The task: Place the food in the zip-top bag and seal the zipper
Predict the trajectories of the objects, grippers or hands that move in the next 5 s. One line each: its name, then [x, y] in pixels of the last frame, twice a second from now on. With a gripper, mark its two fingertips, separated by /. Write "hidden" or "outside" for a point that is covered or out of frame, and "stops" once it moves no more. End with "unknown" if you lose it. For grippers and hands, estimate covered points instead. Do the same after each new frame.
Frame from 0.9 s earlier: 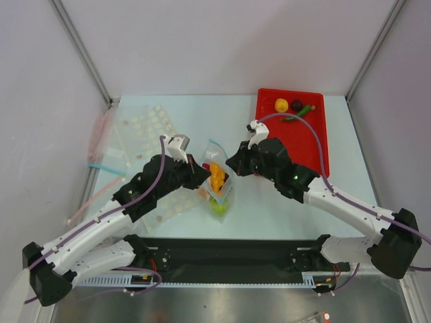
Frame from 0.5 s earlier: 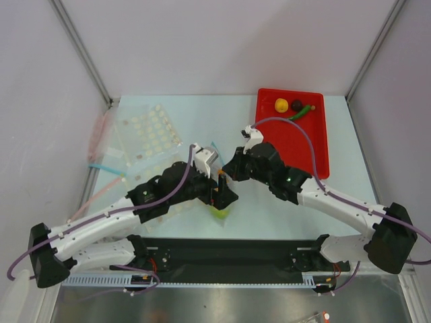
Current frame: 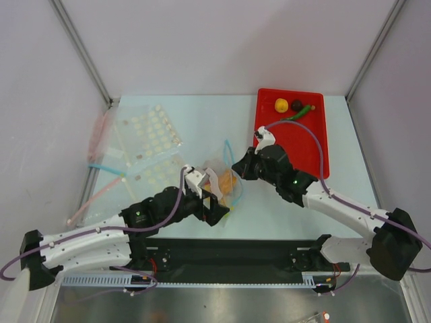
clear zip-top bag with blue zipper: [222, 182] [219, 180] [219, 183] [220, 194] [219, 205] [223, 207] [222, 210] [216, 205] stops
green apple: [223, 211] [223, 211] hidden [216, 225] [218, 234] [218, 235] [215, 237] [205, 231] [201, 231] stops
orange food piece: [227, 182] [225, 180] [223, 181] [219, 189] [217, 197] [222, 199] [221, 201] [216, 199] stops
red fruit: [210, 174] [206, 176] [211, 179] [219, 186] [222, 195] [226, 197] hidden hidden hidden hidden hidden
robot's left gripper: [212, 194]/[229, 208] [222, 201]/[239, 218] [228, 204]/[228, 204] [216, 211]/[216, 211] [217, 226]/[217, 226] [218, 230]/[218, 230] [210, 224]/[215, 232] [200, 209]/[212, 229] [201, 205]/[211, 221] [195, 206]/[198, 211] [202, 211]/[202, 211]
robot's right gripper: [233, 167]/[233, 167] [233, 167]/[233, 167] [234, 166]/[234, 166] [240, 165]/[250, 161] [229, 197]/[234, 181] [225, 216]/[225, 196] [222, 215]/[222, 215] [217, 207]/[217, 207] [215, 201]/[215, 201] [215, 200]/[215, 200] [216, 206]/[217, 198]

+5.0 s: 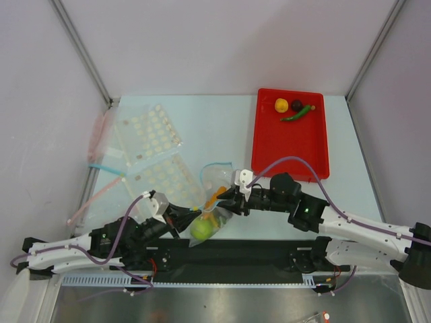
clear zip-top bag with blue zipper: [212, 204] [222, 212] [222, 213] [222, 214] [220, 214] [209, 216] [204, 206] [209, 201] [219, 190] [232, 178] [241, 178]
green apple: [201, 229] [208, 235] [208, 236] [208, 236] [206, 236] [192, 227] [188, 221] [192, 216] [200, 202] [214, 190] [221, 187]
orange food piece: [215, 200] [221, 205] [220, 205] [219, 207] [218, 207] [209, 208] [209, 201] [213, 198] [223, 186] [238, 175] [245, 176]
red fruit: hidden hidden hidden hidden hidden hidden [224, 209] [228, 206] [236, 196] [250, 187] [257, 188]
dark round fruit: [220, 216] hidden hidden hidden hidden [217, 224] [212, 215] [215, 212] [223, 200] [236, 189] [243, 190]
robot's left gripper: [201, 211]/[201, 211] [213, 222]/[213, 222] [214, 223]/[214, 223] [215, 224]/[215, 224] [211, 222]/[211, 222] [196, 212]/[196, 212] [174, 195]/[174, 195] [173, 192]/[173, 192] [188, 182]/[188, 182] [201, 164]/[201, 164] [186, 160]/[207, 163]
robot's right gripper: [216, 204]/[217, 199] [219, 223]/[218, 209] [215, 229]/[214, 218] [213, 226]/[212, 220] [209, 220]/[209, 220] [212, 208]/[212, 208] [236, 178]/[236, 178] [247, 175]/[247, 175] [259, 165]/[259, 165] [272, 157]/[273, 157] [287, 148]/[308, 155]

